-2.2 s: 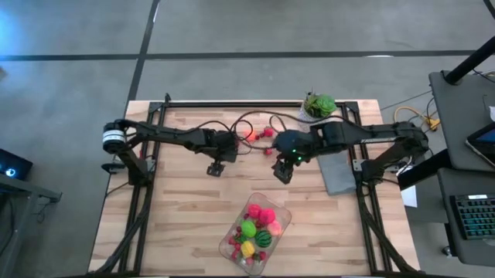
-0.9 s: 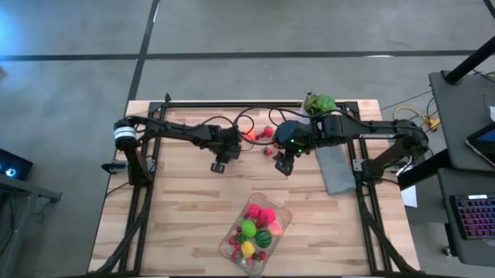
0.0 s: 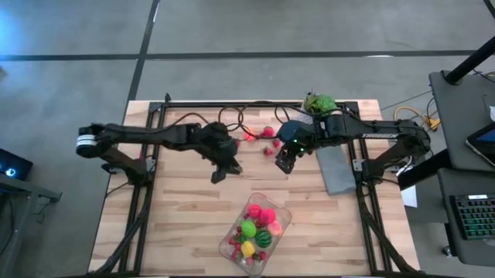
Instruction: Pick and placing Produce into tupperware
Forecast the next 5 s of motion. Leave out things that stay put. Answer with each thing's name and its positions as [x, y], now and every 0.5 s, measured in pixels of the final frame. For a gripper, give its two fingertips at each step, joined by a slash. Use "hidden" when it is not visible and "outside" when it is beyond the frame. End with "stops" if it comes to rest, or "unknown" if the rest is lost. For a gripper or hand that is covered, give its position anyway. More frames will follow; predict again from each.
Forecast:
small red berry: hidden [244, 215] [238, 228] [231, 240] [228, 245] stops
robot's left gripper: [240, 168]/[239, 172] [245, 212]/[245, 216] [246, 227]/[249, 234] [235, 181]/[242, 190] [225, 133]/[234, 139] [225, 136]/[233, 144] [211, 141]/[218, 150] stops
robot's right gripper: [276, 157]/[281, 149] [302, 161]/[307, 153] [308, 171]/[312, 162] [304, 160]/[310, 151] [301, 135]/[309, 129] [281, 147]/[288, 141] [273, 143]/[280, 140] [274, 146]/[281, 142] [270, 142]/[277, 139] [274, 145]/[281, 141] [274, 144]/[280, 141]

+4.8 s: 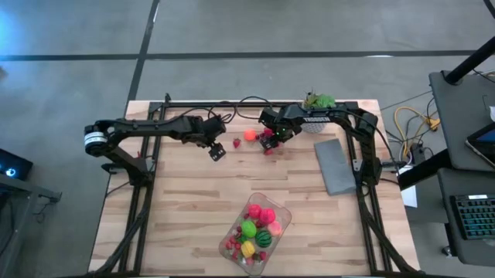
red strawberry: [275, 142] [276, 144] hidden hidden hidden hidden [275, 235] stops
red strawberry: [237, 143] [237, 143] [237, 143] [237, 143] [237, 143] [237, 143] [237, 143] hidden hidden hidden [254, 164]
robot's left gripper: [211, 137]/[219, 147] [211, 138]/[219, 147] [211, 138]/[218, 147] [209, 140]/[216, 149] [213, 138]/[220, 147] [217, 134]/[225, 144] [226, 137]/[235, 143] [233, 139]/[241, 146] [236, 138]/[241, 143] [236, 142]/[240, 145] [253, 157]/[255, 161]
robot's right gripper: [274, 145]/[280, 141] [274, 147]/[279, 145] [272, 174]/[273, 169] [272, 199]/[273, 193] [270, 212]/[272, 205] [266, 222]/[271, 211] [280, 176]/[291, 170] [284, 175]/[294, 168] stops

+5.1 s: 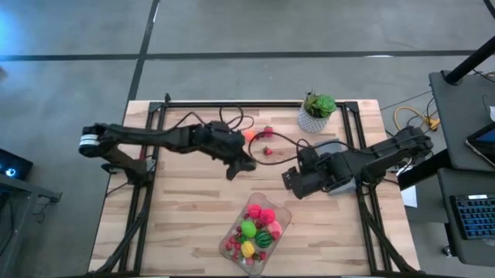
red strawberry: [254, 164] [251, 201] [251, 219] [253, 223] stops
robot's left gripper: [254, 162]/[255, 167] [252, 202]/[252, 207] [255, 217]/[253, 225] [255, 189]/[255, 200] [241, 134]/[245, 143] [240, 126]/[245, 134] [240, 127]/[245, 135] [239, 127]/[245, 135] [231, 131]/[236, 139] [226, 136]/[231, 144] [225, 136]/[231, 144]
robot's right gripper: [290, 170]/[301, 165] [299, 153]/[311, 149] [297, 155]/[309, 151] [299, 156]/[311, 152] [301, 155]/[311, 149] [305, 153]/[316, 147] [302, 145]/[314, 142] [287, 145]/[297, 141] [278, 144]/[288, 140] [269, 153]/[278, 148] [265, 153]/[274, 148]

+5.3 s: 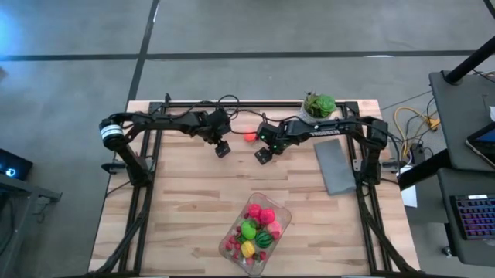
robot's left gripper: [221, 138]/[226, 146] [213, 144]/[218, 152] [213, 144]/[219, 152] [214, 144]/[219, 152] [214, 144]/[219, 152] [213, 144]/[219, 152] [216, 144]/[221, 152] [221, 147]/[226, 155] [223, 149]/[228, 156] [240, 138]/[243, 148] [242, 129]/[245, 139]
robot's right gripper: [264, 155]/[273, 150] [263, 155]/[271, 149] [264, 155]/[272, 148] [260, 154]/[268, 148] [264, 155]/[270, 151] [262, 154]/[267, 151] [261, 163]/[265, 159] [265, 218]/[267, 212] [256, 237]/[261, 227] [281, 181]/[293, 169] [294, 169]/[307, 159]

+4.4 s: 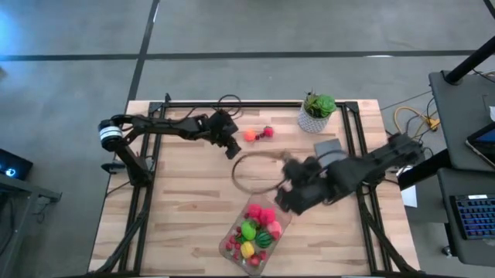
orange toy fruit: [249, 135] [249, 135] [249, 135] [249, 135] [249, 135] [249, 135] [249, 135] [247, 137] [250, 142] [254, 187] [256, 221]
robot's left gripper: [235, 141]/[241, 149] [241, 128]/[244, 138] [249, 126]/[252, 136] [247, 128]/[250, 138] [247, 129]/[249, 139] [248, 130]/[250, 140] [248, 129]/[251, 139] [248, 130]/[250, 138] [247, 134]/[250, 144] [254, 177]/[256, 188] [253, 220]/[257, 230]
robot's right gripper: [275, 189]/[286, 176] [293, 171]/[306, 160] [294, 169]/[307, 160] [294, 169]/[308, 159] [295, 169]/[309, 160] [295, 168]/[308, 159] [295, 167]/[308, 159] [295, 167]/[308, 160] [295, 168]/[308, 160] [306, 181]/[317, 170] [313, 191]/[322, 178]

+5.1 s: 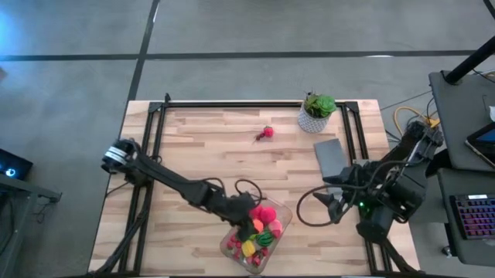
orange toy fruit: [256, 225] [253, 234] stops
robot's left gripper: [253, 222]/[258, 232] [257, 187]/[264, 200] [246, 138]/[253, 151] [252, 133]/[258, 146] [255, 131]/[261, 144] [252, 132]/[259, 141] [253, 132]/[259, 142] [254, 133]/[260, 142] [254, 133]/[260, 143] [254, 134]/[261, 142] [254, 137]/[264, 141]
robot's right gripper: [313, 192]/[322, 179] [318, 183]/[328, 170] [318, 162]/[329, 153] [315, 155]/[327, 147] [314, 154]/[327, 146] [314, 155]/[327, 147] [314, 154]/[327, 147] [314, 155]/[327, 147] [314, 149]/[326, 144] [315, 146]/[326, 142] [314, 149]/[327, 139]

